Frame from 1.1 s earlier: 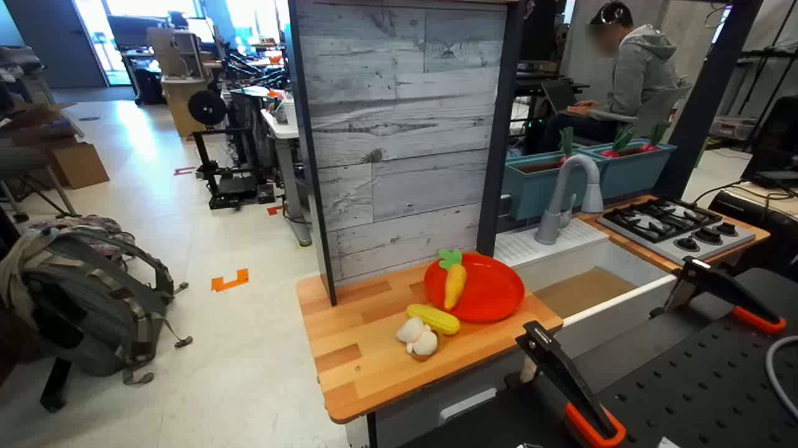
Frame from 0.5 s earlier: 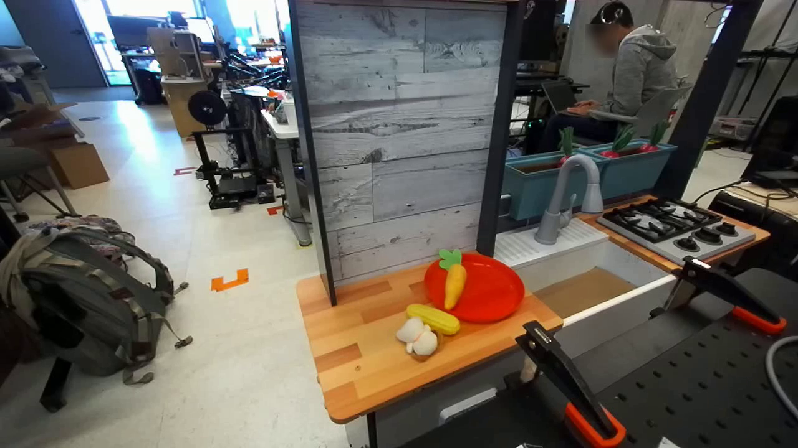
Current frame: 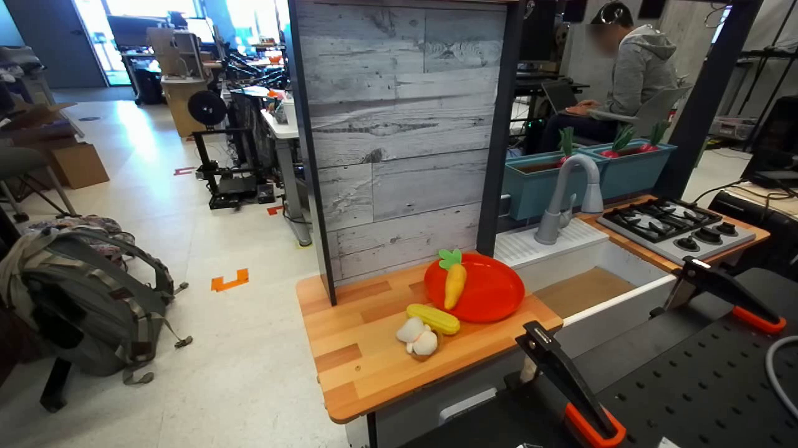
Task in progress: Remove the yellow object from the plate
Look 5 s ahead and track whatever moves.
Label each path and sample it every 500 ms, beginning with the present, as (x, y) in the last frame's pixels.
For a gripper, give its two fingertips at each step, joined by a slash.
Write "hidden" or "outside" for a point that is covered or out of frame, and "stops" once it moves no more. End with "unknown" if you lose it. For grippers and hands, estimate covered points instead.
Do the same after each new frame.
yellow toy carrot with green leaves: (454, 277) (454, 277) (454, 277) (454, 277) (451, 277) (438, 275) (418, 278) (397, 280) (388, 299) (383, 319) (384, 327)
gripper: (643, 24)/(573, 29) (538, 158)/(477, 159) (502, 243)/(448, 244) (483, 268)/(436, 266) (468, 278)/(437, 277) (446, 264)/(439, 264) (440, 262)/(435, 262) (406, 263)/(401, 264) (383, 286)/(377, 287) (389, 306)/(378, 309) (405, 303)/(367, 317)

